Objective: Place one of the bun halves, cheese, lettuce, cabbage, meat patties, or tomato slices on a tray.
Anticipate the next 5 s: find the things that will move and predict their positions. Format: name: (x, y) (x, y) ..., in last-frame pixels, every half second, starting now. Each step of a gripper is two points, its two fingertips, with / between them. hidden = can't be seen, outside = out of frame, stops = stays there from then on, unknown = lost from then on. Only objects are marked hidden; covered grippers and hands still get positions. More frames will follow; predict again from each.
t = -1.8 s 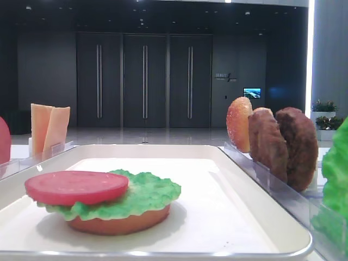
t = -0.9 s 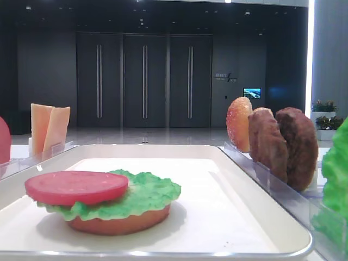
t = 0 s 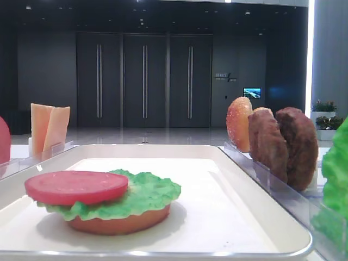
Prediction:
brown meat patty: (269, 148) (269, 148) (269, 148) (269, 148) (269, 148) (269, 148) (269, 148) (269, 148) (269, 148) (270, 149) (267, 106)
black robot gripper: outside outside outside (286, 29)/(333, 36) (259, 42)/(304, 49) (235, 66)/(280, 73) (236, 95)/(282, 102) (236, 120)/(283, 126) (236, 135)/(283, 140) (254, 141)/(283, 142) (256, 95)/(280, 96)

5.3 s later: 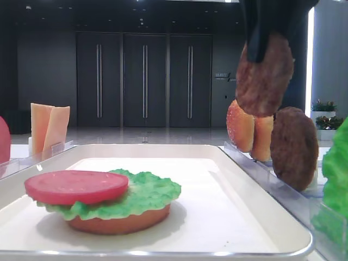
brown meat patty: (264, 74) (293, 43) (273, 17) hidden hidden (83, 28) (64, 65) (59, 113) (73, 130) (81, 136) (96, 141)
black robot gripper: (255, 61)/(277, 63) (278, 22)/(301, 25) outside outside outside (94, 0)/(113, 35) (71, 38)/(91, 71) (64, 87)/(86, 113) (79, 104)/(102, 125) (87, 111)/(110, 131) (102, 117)/(125, 136)

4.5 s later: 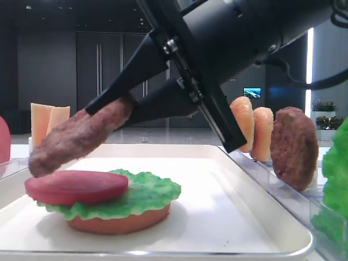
brown meat patty: (82, 136) (97, 141) (107, 144) (104, 141) (101, 139) (78, 140) (65, 142) (79, 142) (84, 152) (89, 157) (94, 161)
black robot gripper: (87, 111)/(110, 131) (102, 117)/(126, 136) (112, 121)/(135, 139) (109, 118)/(132, 137) (106, 116)/(128, 136) (85, 117)/(105, 138) (72, 118)/(92, 140) (86, 118)/(106, 140) (91, 130)/(113, 150) (93, 132)/(116, 159) (93, 125)/(127, 166)

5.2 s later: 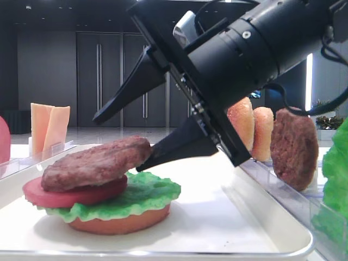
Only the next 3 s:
brown meat patty: (96, 164) (100, 176) stops
black robot gripper: (94, 120)/(137, 169) (124, 103)/(166, 140) (150, 58)/(191, 90) outside outside outside outside

